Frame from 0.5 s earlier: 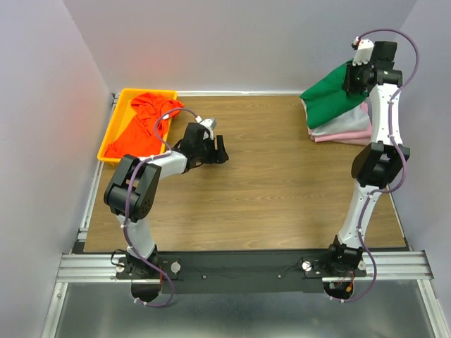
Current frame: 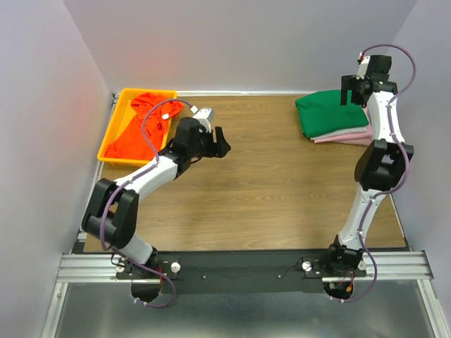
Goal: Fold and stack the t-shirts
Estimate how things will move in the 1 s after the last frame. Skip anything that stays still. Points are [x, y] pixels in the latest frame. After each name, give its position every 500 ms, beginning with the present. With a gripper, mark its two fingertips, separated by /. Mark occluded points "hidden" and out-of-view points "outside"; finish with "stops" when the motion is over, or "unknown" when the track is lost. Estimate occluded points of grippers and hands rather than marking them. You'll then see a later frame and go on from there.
robot's left gripper: [215, 145]/[229, 147] [202, 128]/[218, 131] [190, 132]/[207, 135]
robot's right gripper: [343, 102]/[366, 101] [319, 119]/[341, 121] [297, 152]/[317, 152]

